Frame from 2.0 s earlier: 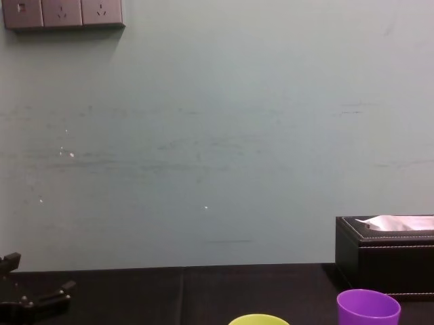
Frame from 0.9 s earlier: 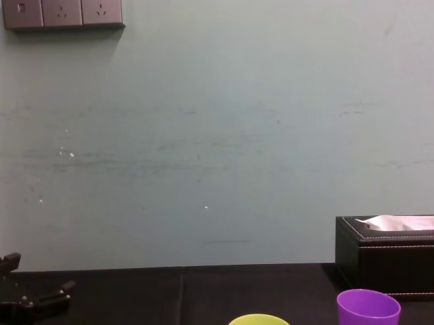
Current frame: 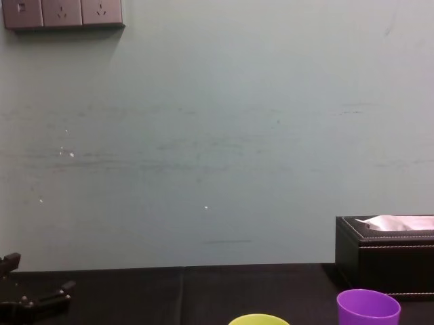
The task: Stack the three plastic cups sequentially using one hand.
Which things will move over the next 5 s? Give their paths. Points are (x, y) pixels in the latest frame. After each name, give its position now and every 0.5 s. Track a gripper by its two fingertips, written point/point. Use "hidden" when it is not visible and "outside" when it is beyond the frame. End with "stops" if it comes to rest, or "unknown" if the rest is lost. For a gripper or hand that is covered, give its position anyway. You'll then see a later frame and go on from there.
blue plastic cup: hidden (399, 323) (375, 310) (324, 279) (292, 274) (265, 271) (258, 277) (257, 286) (257, 294) (256, 298) (258, 320)
right gripper: outside outside (346, 317)/(385, 298) (297, 285)/(334, 265) (265, 280)/(301, 258) (238, 277)/(273, 254) (230, 284)/(264, 261) (229, 294)/(264, 269) (230, 303)/(264, 277) (230, 308)/(264, 282) (227, 310)/(265, 277)

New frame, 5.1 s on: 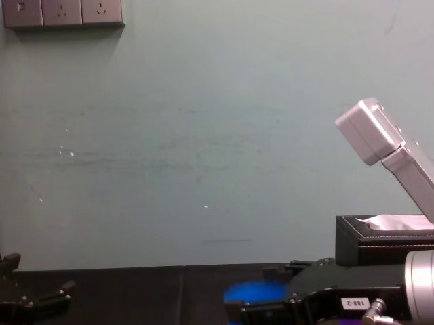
right gripper: (227, 311)/(265, 276) (226, 311)/(267, 274) (245, 263)/(288, 235) outside outside outside outside (359, 324)/(412, 324) (339, 324)/(392, 323) (328, 324)/(379, 319) (328, 324)/(377, 319)

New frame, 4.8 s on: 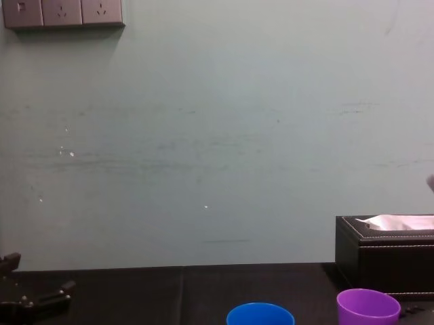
purple plastic cup: (367, 324) (367, 324) (366, 324) (363, 305) (334, 251) (303, 224) (277, 240) (270, 256) (268, 265) (265, 275) (262, 285)
right gripper: (328, 324)/(378, 318) (329, 324)/(376, 320) (341, 324)/(370, 324) (340, 310)/(369, 297) (311, 251)/(342, 241) (279, 221)/(311, 211) (254, 239)/(286, 225) (247, 257)/(279, 240) (245, 268)/(276, 250) (242, 279)/(274, 259) (240, 289)/(271, 268)

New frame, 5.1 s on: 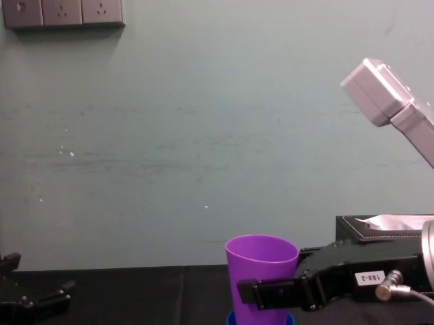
purple plastic cup: (262, 286) (262, 299) (262, 308) (260, 324) stops
right gripper: (239, 291)/(271, 270) (239, 307)/(271, 284) (240, 316)/(271, 292) (237, 319)/(278, 283) (237, 300)/(281, 266) (257, 296)/(304, 264) (290, 301)/(341, 274) (324, 307)/(378, 283) (336, 308)/(393, 287) stops

